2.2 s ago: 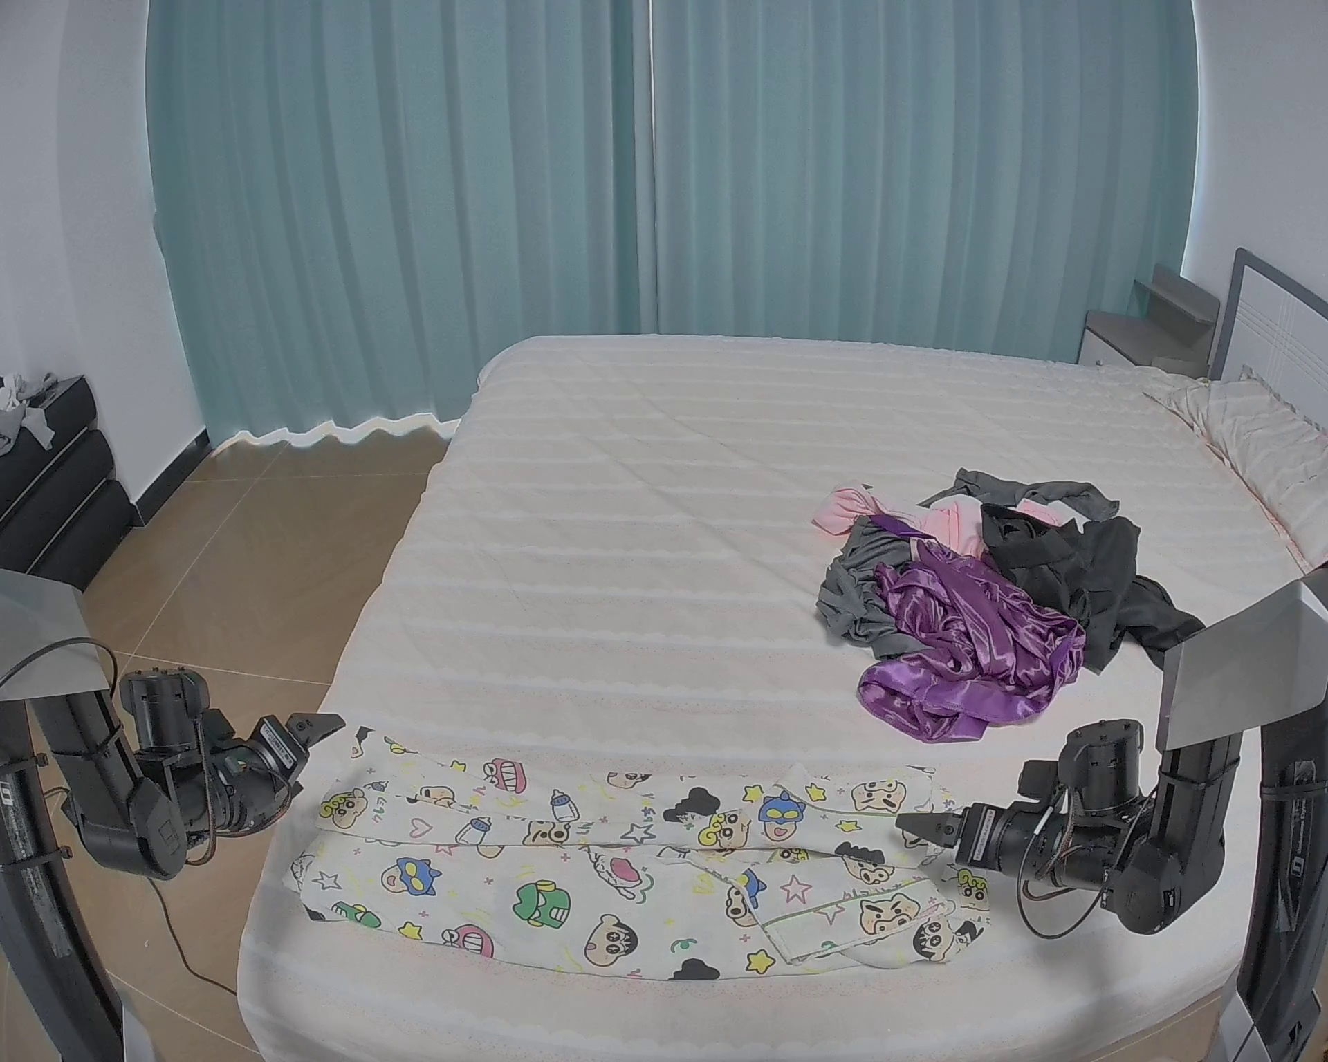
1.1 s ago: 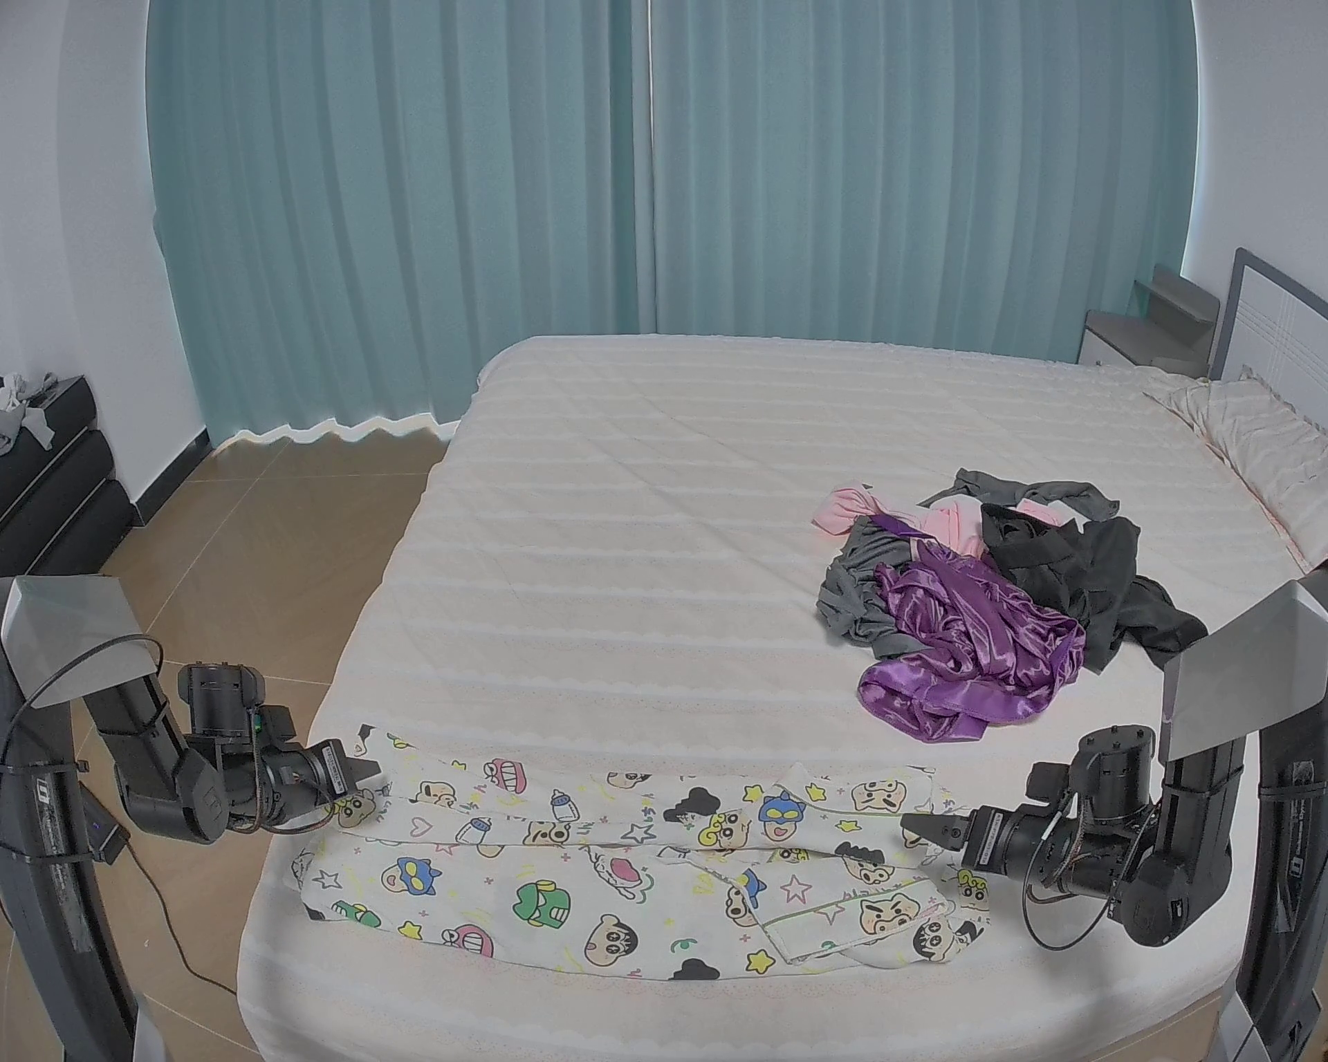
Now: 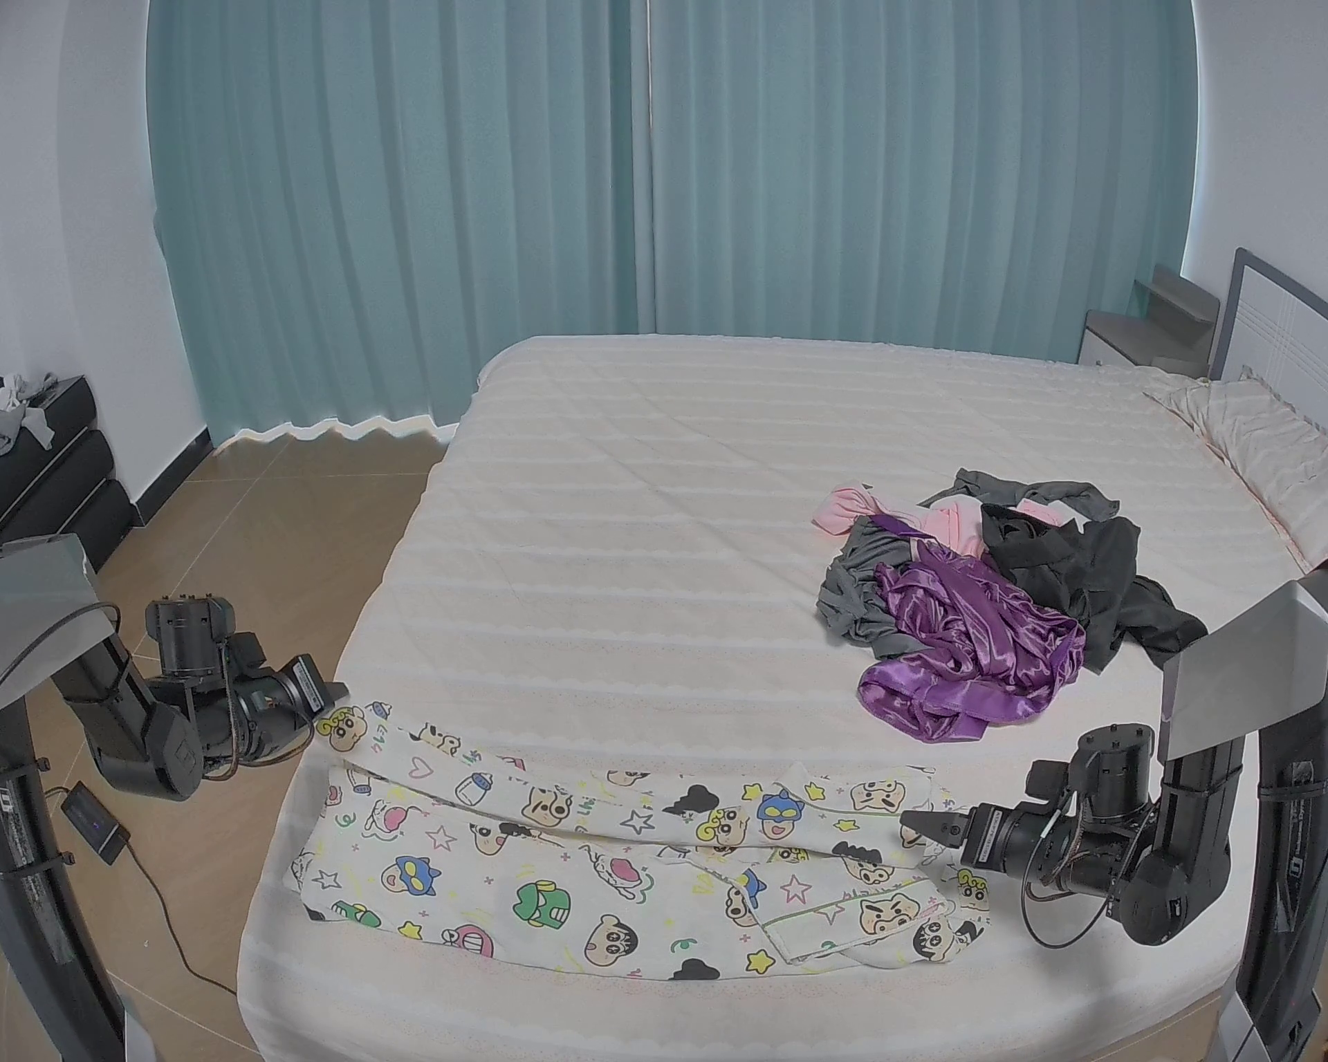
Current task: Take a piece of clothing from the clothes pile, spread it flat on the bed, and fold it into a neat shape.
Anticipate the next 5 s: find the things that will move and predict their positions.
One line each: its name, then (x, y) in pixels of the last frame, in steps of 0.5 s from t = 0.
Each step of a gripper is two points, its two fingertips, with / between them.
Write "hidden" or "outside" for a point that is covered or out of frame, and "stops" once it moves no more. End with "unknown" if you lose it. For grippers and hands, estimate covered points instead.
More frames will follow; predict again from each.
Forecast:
robot's left gripper: (342, 691)/(344, 689) (350, 701)/(352, 699) (321, 752)/(367, 710) (322, 743)/(379, 708) (339, 743)/(397, 726) (353, 742)/(411, 726) (379, 737)/(386, 735) (362, 724)/(364, 723) (353, 721)/(355, 721) (346, 668)/(348, 667) (341, 661)/(343, 660)
robot's right gripper: (906, 815)/(968, 829) (899, 822)/(961, 835) (896, 832)/(959, 844) (896, 833)/(959, 846) (894, 836)/(957, 847) (893, 838)/(957, 850) (893, 839)/(956, 850) (893, 839)/(957, 851) (893, 837)/(956, 849) (887, 828)/(950, 842) (851, 818)/(913, 836)

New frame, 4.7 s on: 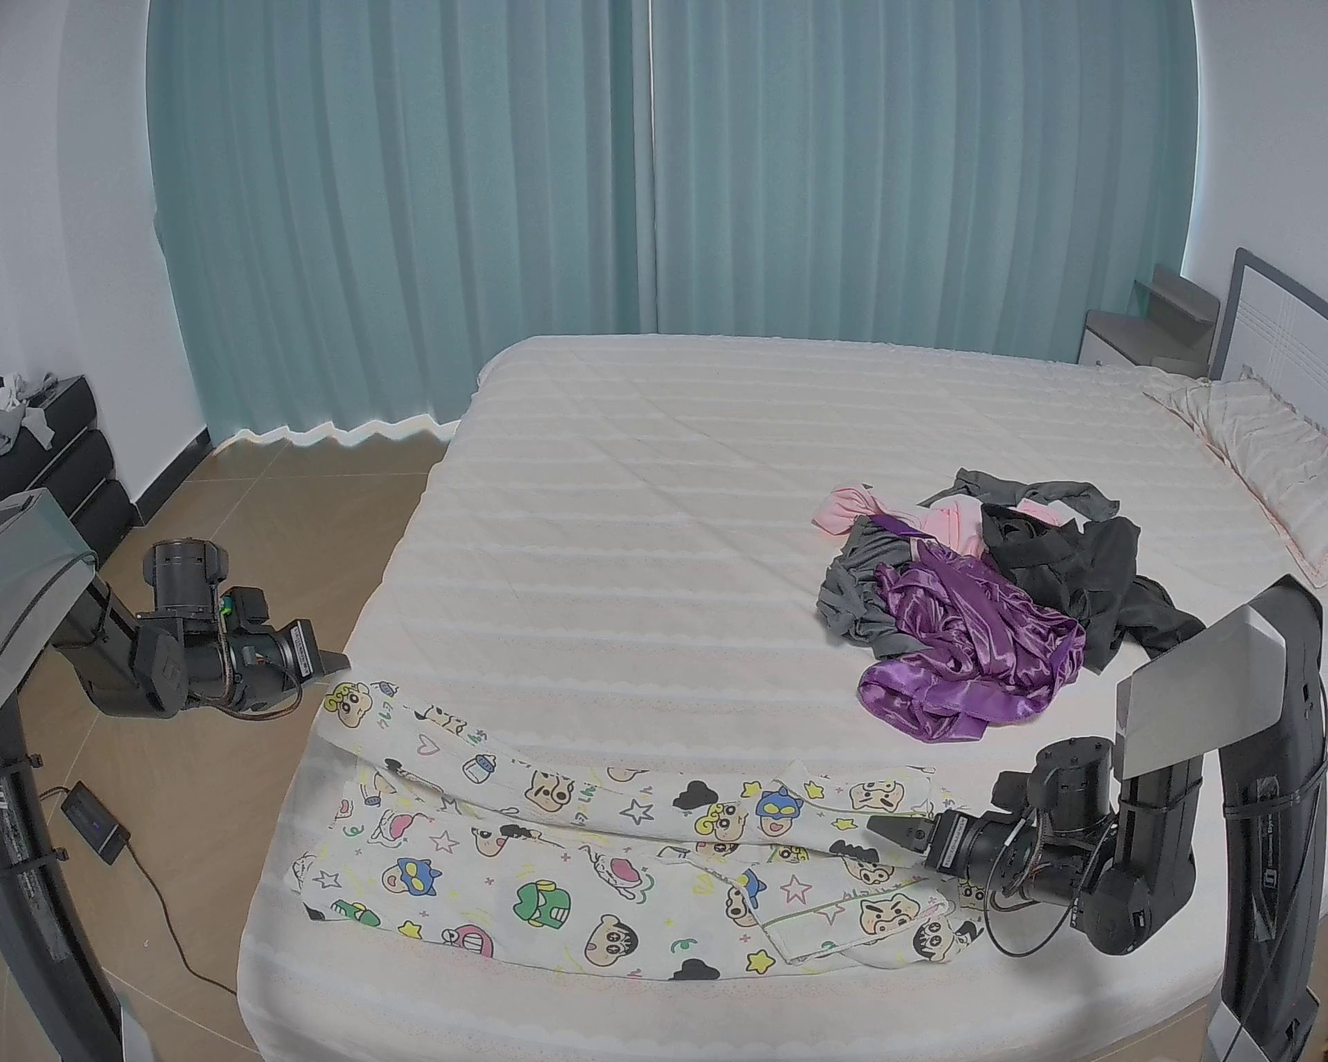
robot's left gripper: (343, 664)/(346, 662) (340, 658)/(342, 657) (336, 648)/(339, 647) (332, 617)/(334, 615) (335, 660)/(337, 658) (335, 712)/(337, 710) (329, 794)/(331, 793) (295, 803)/(347, 784) (273, 793)/(317, 739) (284, 838)/(313, 762) (305, 864)/(325, 775)
robot's right gripper: (874, 820)/(936, 840) (851, 810)/(900, 825) (890, 786)/(893, 788) (895, 756)/(897, 758) (897, 765)/(899, 766) (900, 802)/(903, 804) (900, 842)/(903, 843) (878, 838)/(932, 853) (886, 812)/(946, 835) (900, 819)/(960, 848) (884, 860)/(944, 903)

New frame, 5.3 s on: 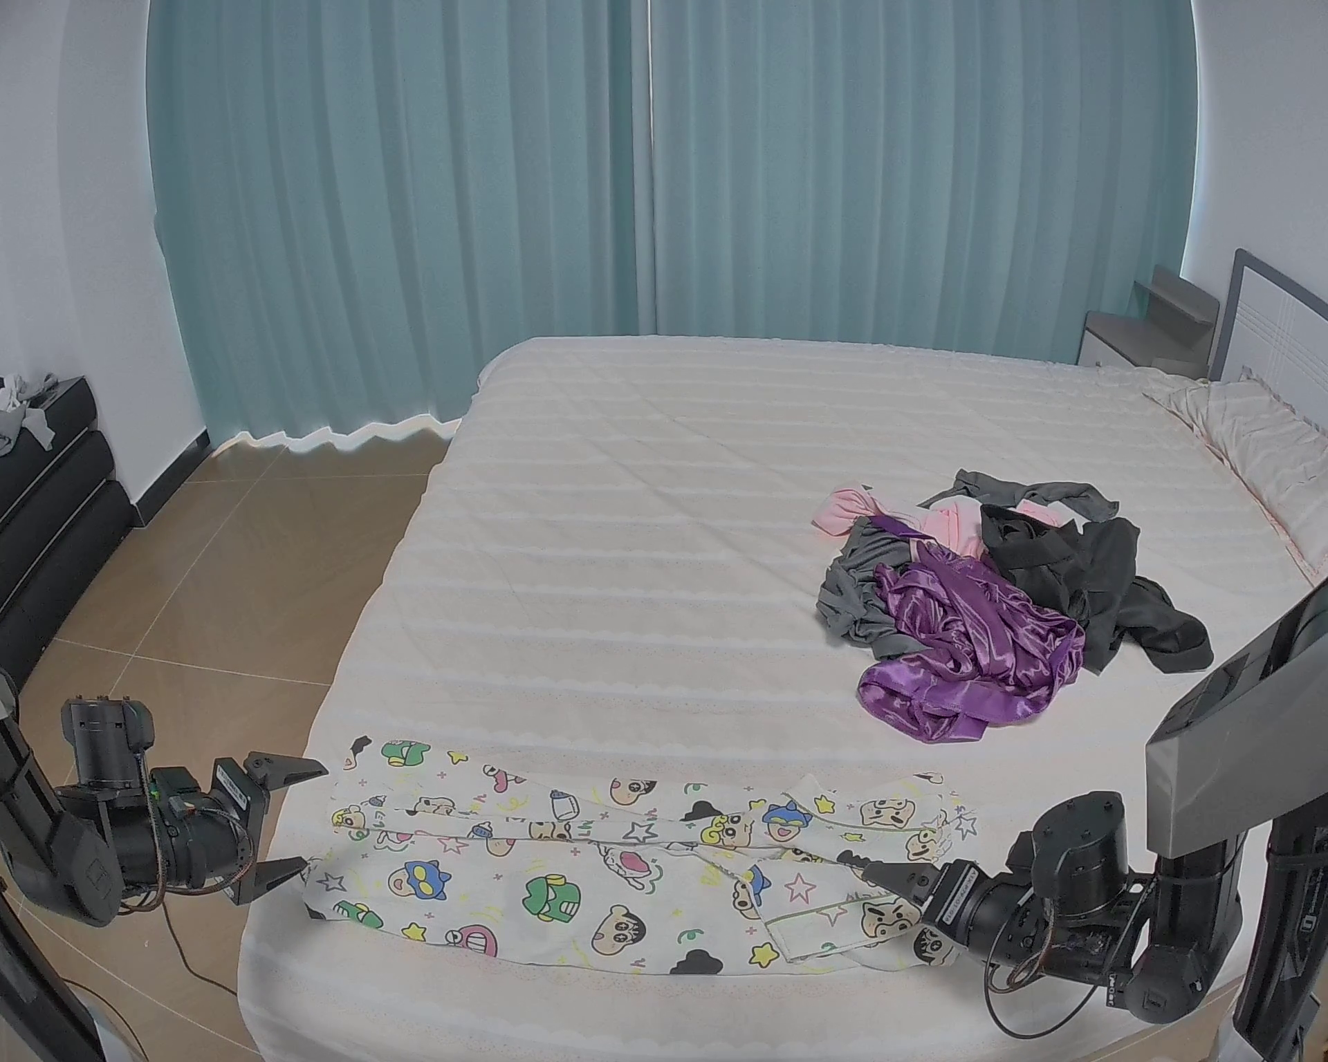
white cartoon-print garment: (637, 863) (637, 842) (637, 825) stops
robot's left gripper: (303, 859)/(323, 771) (304, 859)/(323, 772) (303, 859)/(323, 772) (303, 860)/(323, 772) (304, 860)/(323, 772) (304, 860)/(324, 773) (304, 861)/(324, 773) (292, 805)/(343, 749) (335, 788)/(400, 756) (338, 776)/(407, 752) (356, 781)/(427, 759)
robot's right gripper: (870, 870)/(930, 916) (859, 887)/(922, 930) (846, 855)/(906, 903) (852, 836)/(910, 886) (884, 872)/(887, 874) (881, 892)/(884, 894) (864, 906)/(904, 925) (855, 885)/(925, 921) (860, 872)/(928, 911) stops

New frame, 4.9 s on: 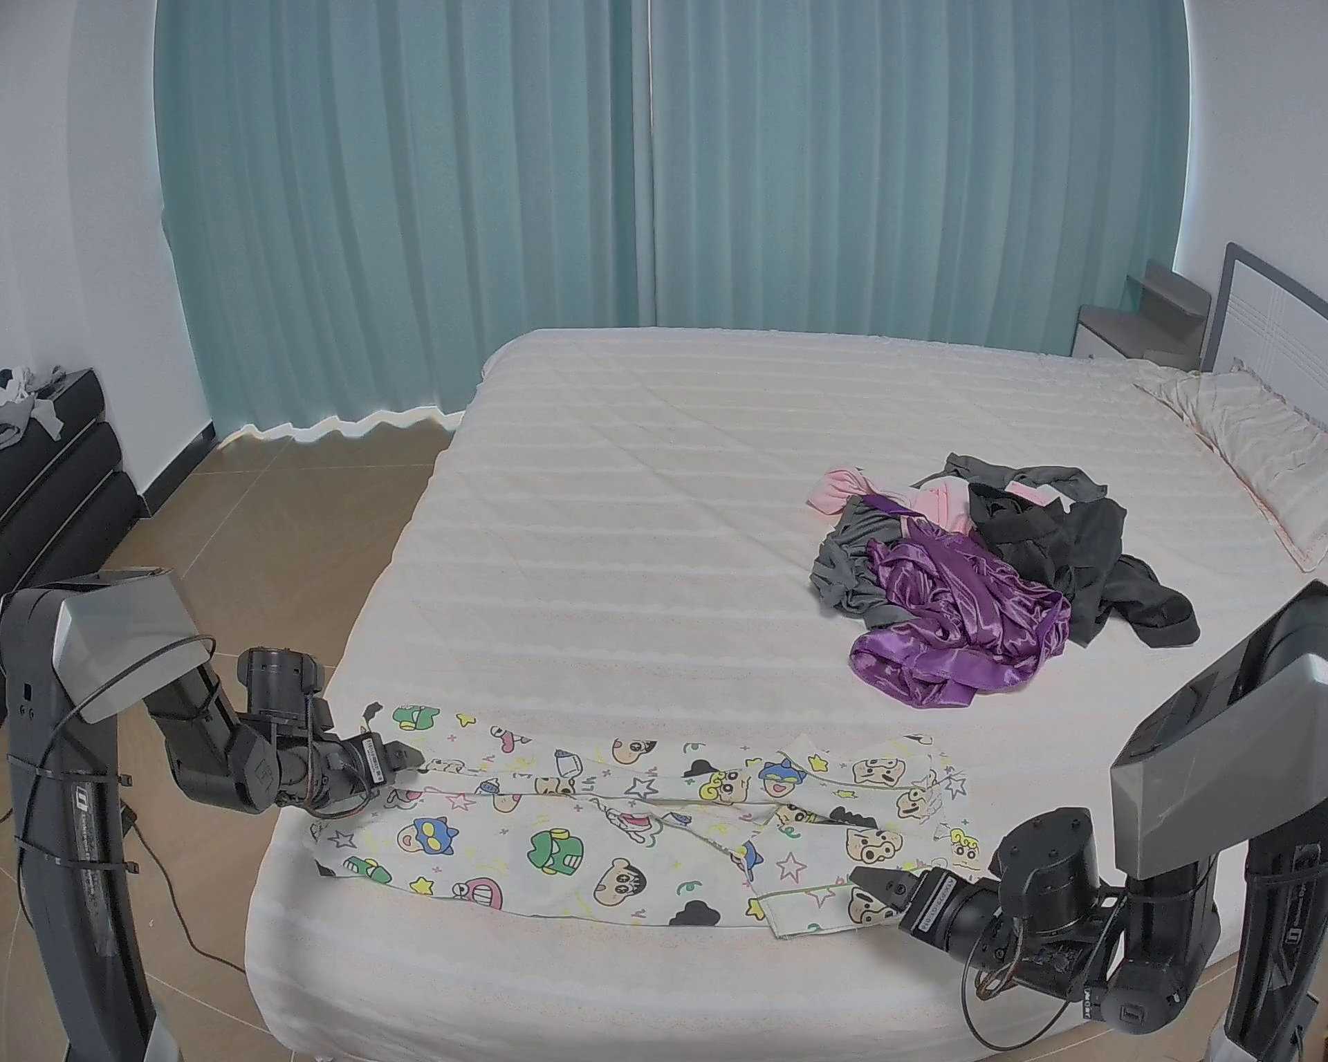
white cartoon-print garment: (639, 825) (639, 825) (625, 819) (542, 807) (468, 797) (479, 792) (552, 802) (592, 804) (610, 803) (623, 815) (628, 817)
robot's left gripper: (351, 783)/(421, 760) (393, 780)/(407, 776) (354, 757)/(358, 756) (262, 722)/(266, 720) (179, 679)/(182, 676) (291, 685)/(295, 683) (518, 723)/(524, 721) (637, 740)/(642, 737) (701, 733)/(707, 730) (660, 782)/(758, 727) (566, 813)/(662, 744)
robot's right gripper: (859, 872)/(927, 910) (861, 867)/(929, 906) (864, 863)/(931, 904) (869, 857)/(935, 899) (872, 849)/(937, 893) stops

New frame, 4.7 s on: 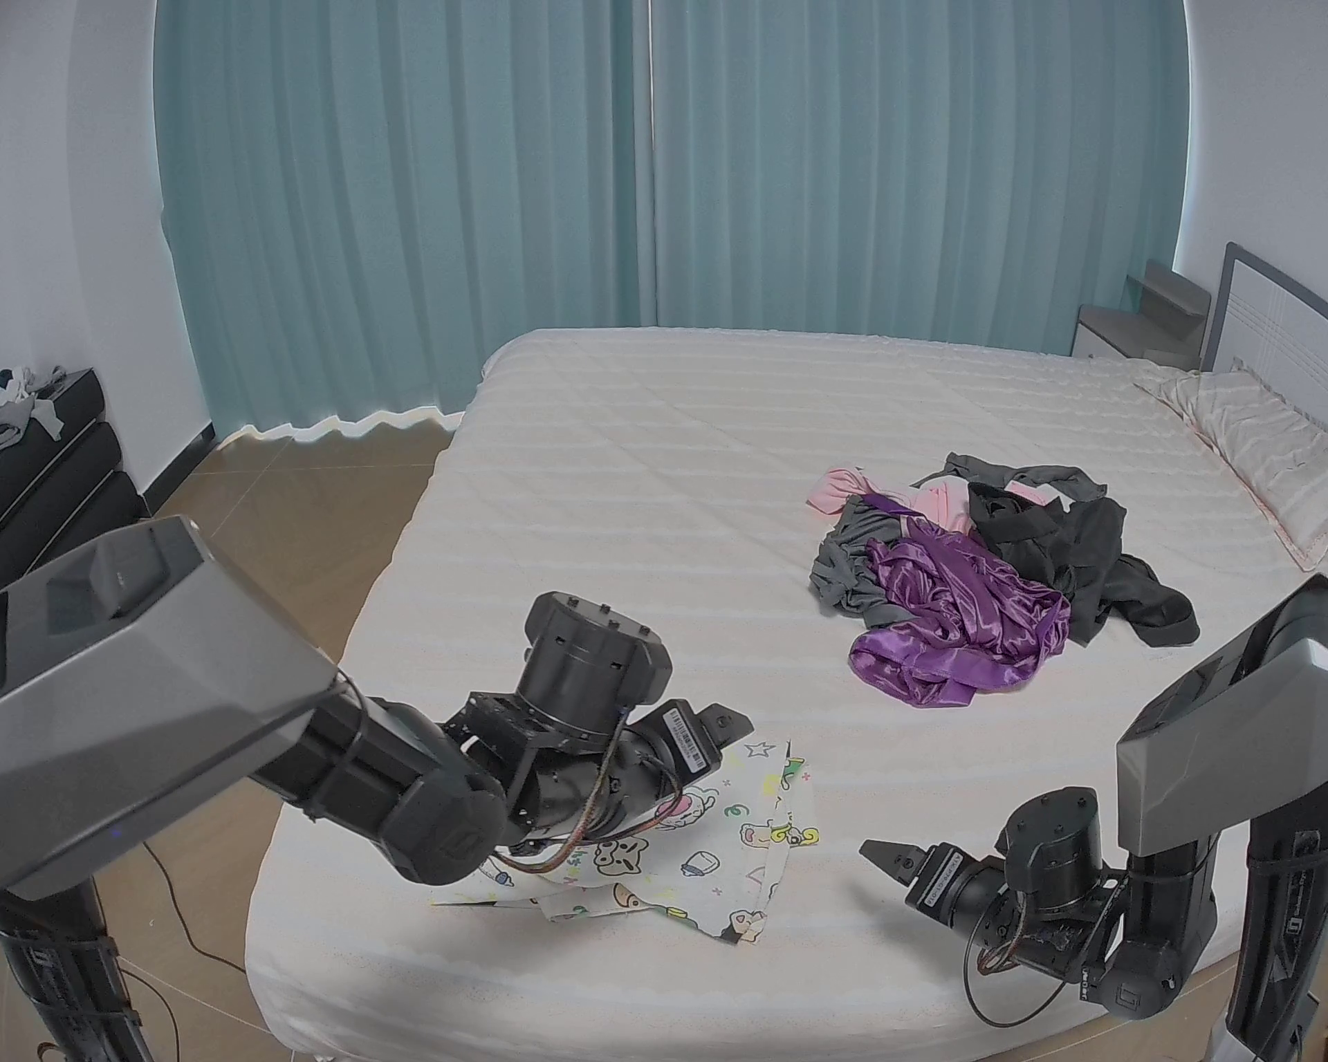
white cartoon-print garment: (629, 821) (627, 814) (625, 806) (626, 782) (654, 773) (680, 775) (689, 780) stops
robot's left gripper: (643, 788)/(741, 727) (500, 856)/(582, 776) (453, 873)/(504, 779) (453, 893)/(503, 802) (430, 867)/(469, 771) (427, 859)/(461, 764) (429, 866)/(463, 772) stops
robot's right gripper: (869, 845)/(935, 887) (860, 835)/(927, 875) (782, 782)/(858, 812) (770, 805)/(848, 833) (768, 799)/(845, 826) (748, 829)/(829, 839) (744, 852)/(828, 852) (798, 849)/(802, 849) (823, 852)/(827, 851) (803, 850)/(872, 837) (788, 737)/(867, 748)

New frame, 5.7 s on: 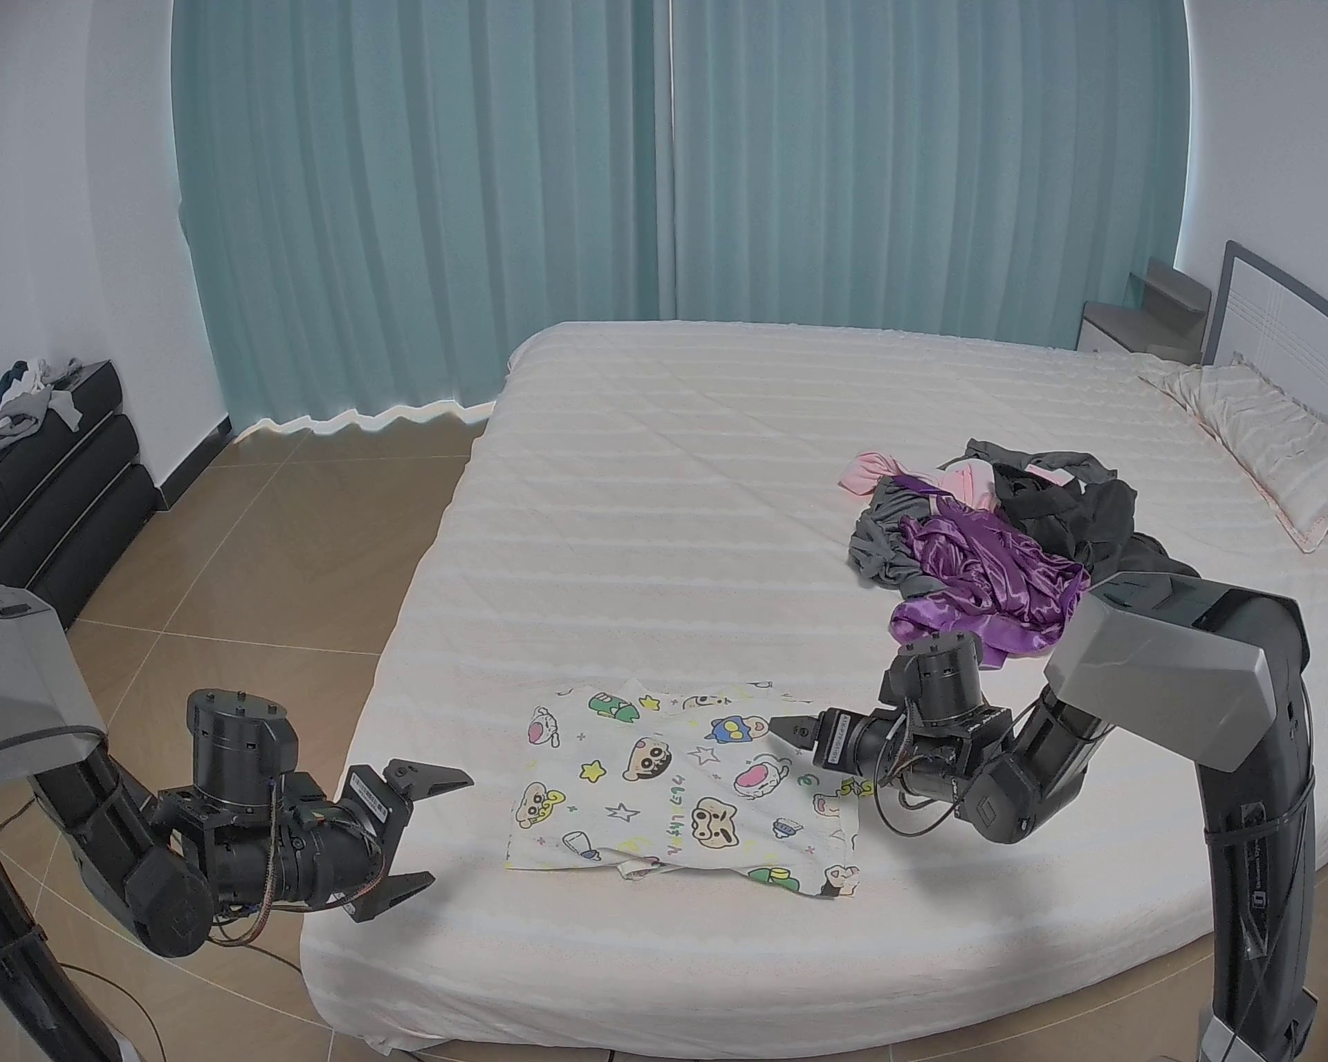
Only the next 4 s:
robot's right gripper: (777, 722)/(853, 741) (798, 719)/(825, 727) (828, 699)/(831, 700) (833, 678)/(837, 679) (823, 657)/(890, 692) (823, 740)/(895, 774) (795, 838)/(876, 840) (774, 852)/(856, 842) (767, 858)/(847, 846)

